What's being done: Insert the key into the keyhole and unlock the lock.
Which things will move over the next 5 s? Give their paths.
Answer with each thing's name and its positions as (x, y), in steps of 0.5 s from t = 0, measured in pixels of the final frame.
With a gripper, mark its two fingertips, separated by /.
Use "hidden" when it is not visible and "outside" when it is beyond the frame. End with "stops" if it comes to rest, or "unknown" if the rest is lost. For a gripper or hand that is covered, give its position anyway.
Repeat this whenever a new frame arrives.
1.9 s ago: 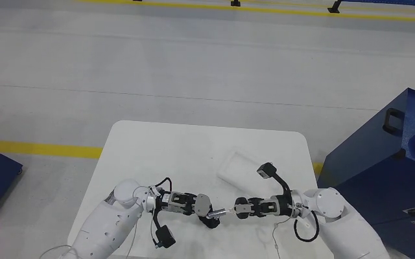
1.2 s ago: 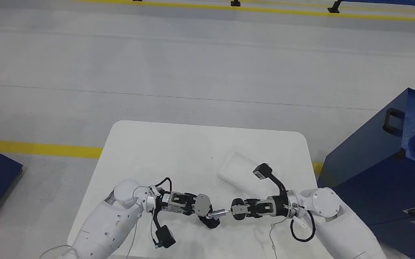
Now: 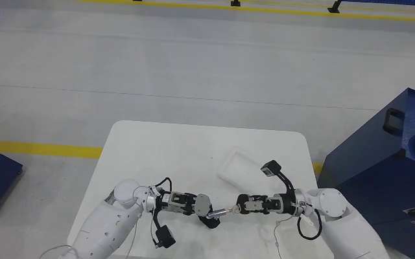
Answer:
robot's right gripper: (247, 206)/(237, 204) (236, 207)/(236, 207) (234, 209)/(234, 209) (236, 212)/(236, 212) (236, 213)/(235, 213) (237, 215)/(237, 215) (235, 216)/(235, 216) (234, 215)/(234, 215) (232, 213)/(232, 213) stops

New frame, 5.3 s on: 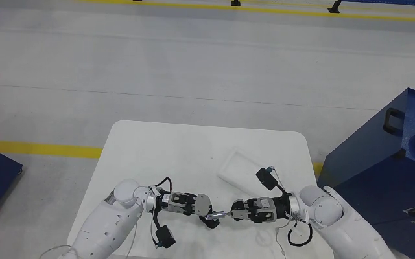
robot's right gripper: (230, 213)/(230, 213) (230, 210)/(230, 209) (230, 210)/(230, 210) (229, 211)/(229, 210) (228, 212)/(228, 212) (232, 215)/(229, 204) (237, 214)/(235, 208) (237, 217)/(236, 213) stops

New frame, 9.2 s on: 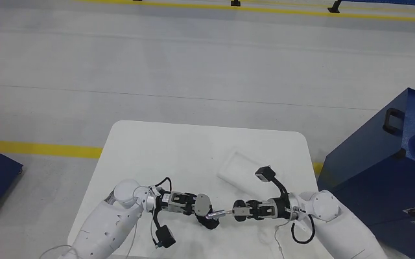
robot's right gripper: (232, 212)/(232, 212) (230, 211)/(229, 211) (233, 212)/(228, 206) (241, 208)/(232, 202) (239, 206)/(239, 206) stops

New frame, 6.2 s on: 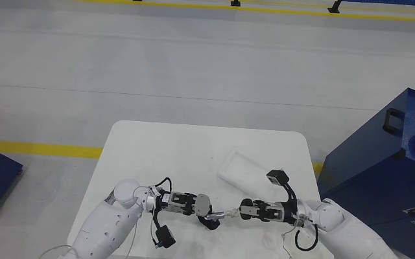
robot's right gripper: (239, 209)/(239, 209) (238, 210)/(238, 210) (239, 211)/(238, 210) (236, 214)/(235, 213) (234, 215)/(234, 214) (234, 212)/(234, 212) (231, 214)/(231, 214) (231, 213)/(231, 213) (230, 214)/(230, 213) stops

